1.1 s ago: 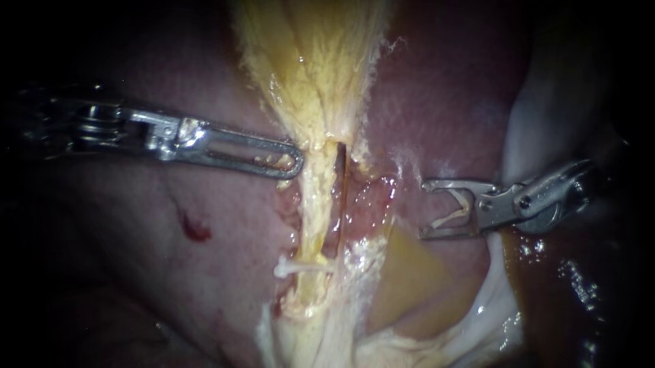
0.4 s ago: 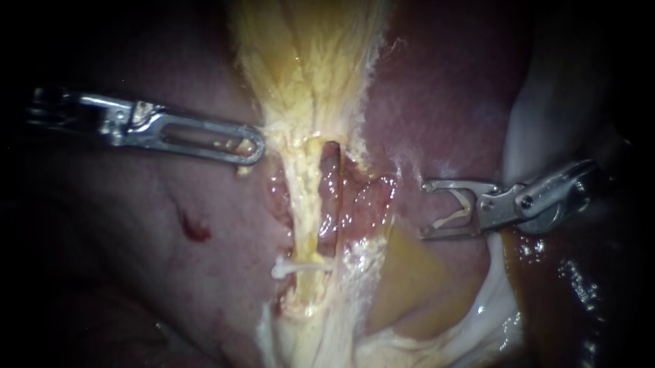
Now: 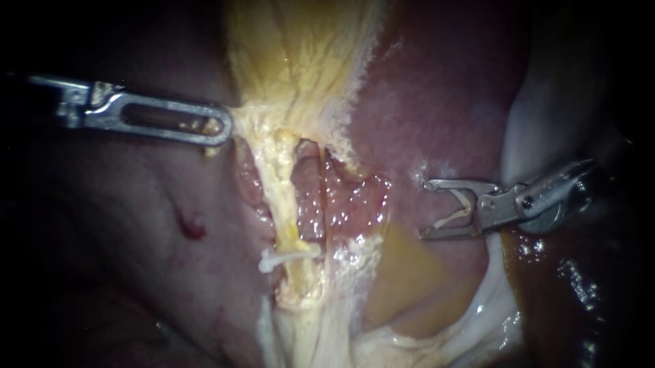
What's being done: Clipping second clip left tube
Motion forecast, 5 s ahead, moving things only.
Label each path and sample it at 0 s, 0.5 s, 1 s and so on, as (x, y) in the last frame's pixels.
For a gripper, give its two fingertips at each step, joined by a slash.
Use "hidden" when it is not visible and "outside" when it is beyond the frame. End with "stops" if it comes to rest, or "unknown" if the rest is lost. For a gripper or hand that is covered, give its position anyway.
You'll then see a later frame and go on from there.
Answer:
white V-shaped surgical clip: (453, 209) (456, 209) (451, 212) (430, 221) (401, 232) (372, 229) (351, 231) (338, 232) (331, 231) (323, 237) (308, 250)
right gripper: (423, 184)/(422, 235) (424, 184)/(424, 236) (417, 188)/(416, 241) (392, 196)/(392, 253) (360, 208)/(362, 267) (333, 205)/(333, 264) (314, 210)/(312, 267) (304, 210)/(300, 264) (298, 212)/(295, 264) (291, 218)/(289, 272) (275, 230)/(276, 287)

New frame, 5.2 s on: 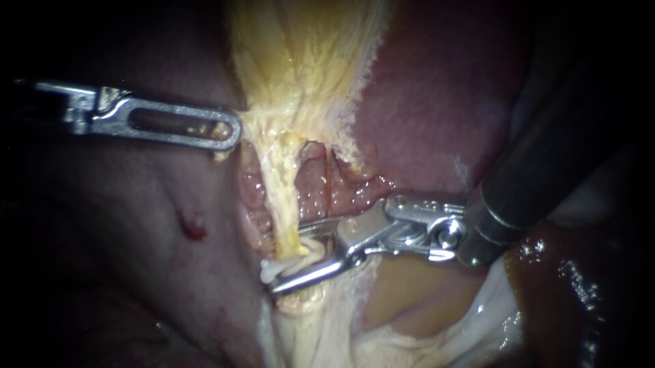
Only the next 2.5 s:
white V-shaped surgical clip: (303, 255) (297, 269) (298, 288) (294, 290) (291, 290) (289, 288)
closed white surgical clip: (287, 264) (286, 273) (287, 289) stops
right gripper: (270, 234)/(271, 292) (259, 256)/(267, 308) (255, 274)/(269, 328) (252, 278)/(265, 325) (250, 282)/(261, 321) (250, 289)/(255, 304)

